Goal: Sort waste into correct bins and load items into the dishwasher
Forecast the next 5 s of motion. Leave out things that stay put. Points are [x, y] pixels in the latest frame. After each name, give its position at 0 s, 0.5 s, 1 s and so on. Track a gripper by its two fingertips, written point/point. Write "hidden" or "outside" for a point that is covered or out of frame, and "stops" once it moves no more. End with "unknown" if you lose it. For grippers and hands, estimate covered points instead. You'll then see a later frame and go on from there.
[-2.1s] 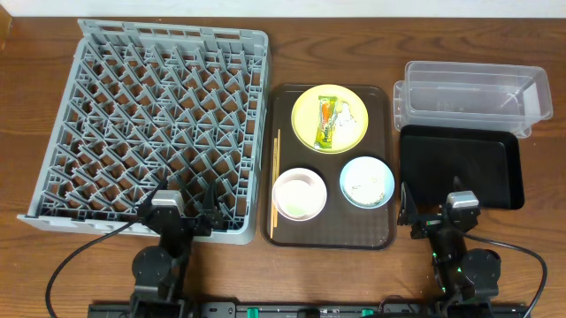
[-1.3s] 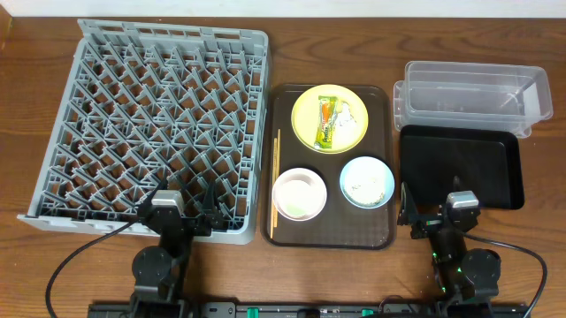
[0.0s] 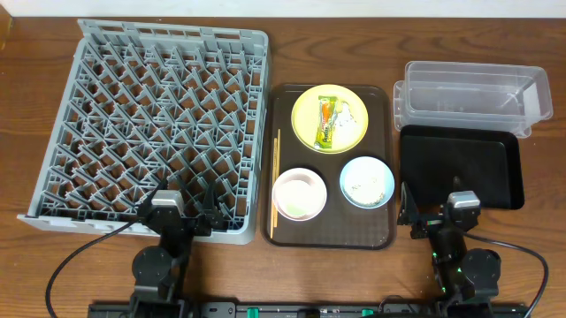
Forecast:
crumpled white napkin: [345, 118] [345, 118] [345, 118] [345, 118] [344, 118] [343, 117] [374, 81] [435, 80] [440, 113] hidden [440, 113]
robot's left gripper: [170, 173]/[216, 177] [169, 176]/[216, 179] [167, 164]/[216, 165] stops
robot's right gripper: [406, 184]/[452, 179] [413, 170]/[462, 168] [400, 138]/[448, 132] [372, 97]/[409, 86] [342, 120]/[367, 111] [338, 132]/[353, 128] [364, 102]/[364, 102] [451, 82]/[456, 84] [424, 66]/[453, 73] [320, 105]/[356, 105] [314, 122]/[337, 127]

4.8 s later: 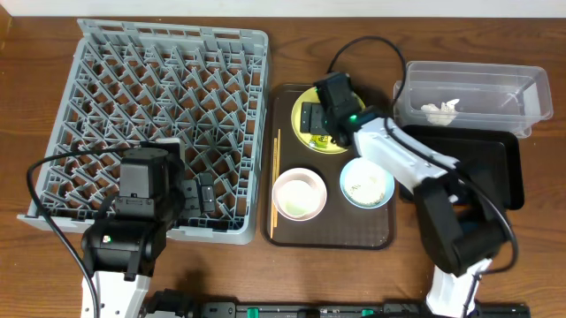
green snack wrapper: [325, 122] [325, 123] [430, 44] [437, 66] [443, 88] [445, 93] stops
light blue bowl: [367, 182] [367, 182] [367, 182] [367, 182] [367, 182] [367, 182] [367, 182] [366, 180] [368, 157] [429, 148] [442, 158]
rice food scraps: [366, 186] [366, 186] [366, 186] [366, 186] [366, 186] hidden hidden hidden hidden [434, 163] hidden
robot's right gripper: [307, 115]/[342, 118] [326, 124]/[326, 124] [428, 64]/[428, 64] [448, 63]/[478, 90] [384, 130]/[417, 128] [335, 197]/[354, 185] [339, 204]/[350, 198] [344, 202]/[345, 201] [348, 168]/[348, 168] [417, 139]/[417, 139] [445, 142]/[445, 142]

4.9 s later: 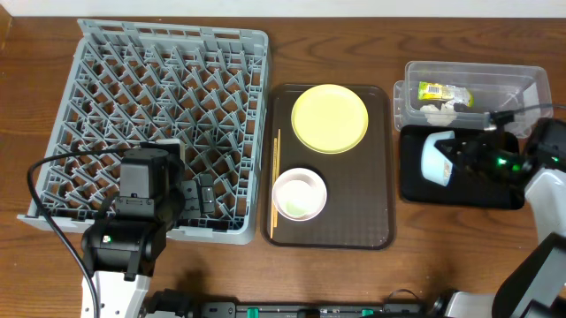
light blue bowl: [438, 158] [461, 159] [443, 158] [453, 142] [458, 129] [401, 90] [369, 72] [344, 68] [336, 88] [332, 115] [332, 115]
robot's right gripper: [437, 144]/[437, 144] [473, 146]/[473, 146] [459, 144]/[459, 144] [462, 133]/[462, 133] [476, 120]/[476, 120] [405, 95]/[405, 95] [362, 68]/[362, 68] [334, 79]/[334, 79] [313, 122]/[313, 122] [306, 139]/[326, 126] [295, 178]/[306, 170]

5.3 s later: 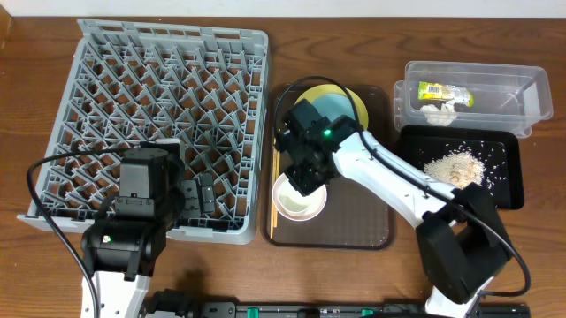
white cup: [297, 196] [323, 155] [340, 116] [328, 108] [321, 107] [315, 112] [310, 115] [312, 116] [306, 117] [272, 116] [196, 147]
robot's left gripper: [168, 168]/[216, 169] [175, 166]/[222, 168] [252, 124]/[277, 131] [305, 117]/[309, 124] [318, 113]/[327, 127] [320, 104]/[328, 123] [326, 107]/[332, 125] [326, 107]/[332, 126] [321, 113]/[330, 130] [276, 102]/[291, 111] [172, 148]/[203, 140]
robot's right gripper: [298, 187]/[303, 184] [325, 161]/[325, 161] [363, 116]/[363, 116] [336, 99]/[336, 99] [331, 101]/[331, 101] [322, 107]/[322, 107] [317, 111]/[317, 111] [317, 111]/[317, 111] [319, 111]/[322, 108] [345, 113]/[358, 113] [375, 125]/[395, 124]

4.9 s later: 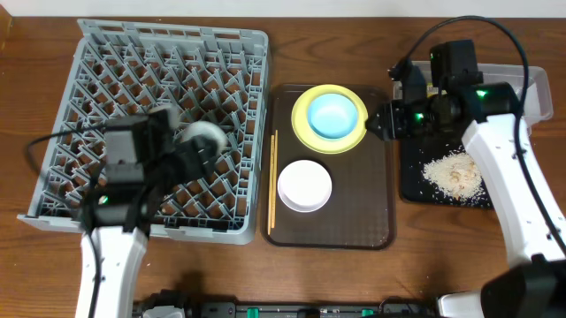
white cup: [201, 143] [164, 175] [173, 179] [177, 180] hidden [178, 180] stops
pale pink bowl: [304, 185] [304, 185] [304, 185] [304, 185] [304, 185] [304, 185] [304, 185] [257, 136] [216, 117] [197, 121] [190, 128]
robot's left gripper: [186, 139]/[216, 134] [148, 166]/[179, 154] [164, 173]/[193, 162] [153, 148]/[193, 135] [256, 146]/[296, 157] [331, 185]/[355, 201] [344, 193]/[344, 194] [302, 124]/[303, 124] [217, 94]/[218, 94] [180, 102]/[180, 101] [153, 111]/[153, 100]
robot's right gripper: [369, 125]/[388, 124] [390, 127]/[415, 125] [390, 129]/[416, 126] [391, 132]/[421, 129] [418, 132]/[467, 138] [419, 134]/[468, 140] stops

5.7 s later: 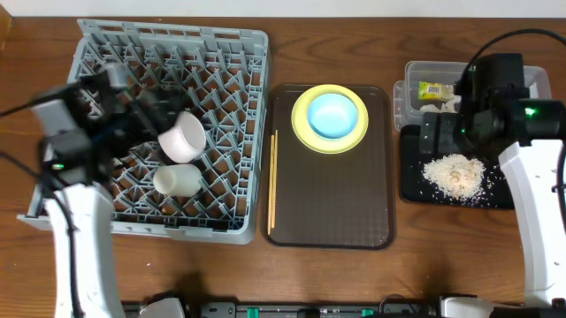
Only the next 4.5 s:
light blue bowl: [332, 115] [332, 115] [332, 115] [332, 115] [332, 115] hidden hidden hidden hidden [222, 74]
robot's left gripper: [161, 92]/[188, 85] [246, 55]/[290, 60] [316, 100]/[352, 114] [339, 114]/[370, 133] [343, 127]/[359, 137] [347, 129]/[348, 129] [350, 104]/[350, 104] [274, 46]/[275, 46] [234, 52]/[234, 52] [220, 55]/[220, 55]
robot's right gripper: [425, 138]/[474, 145] [446, 140]/[497, 152] [448, 140]/[498, 152] stops

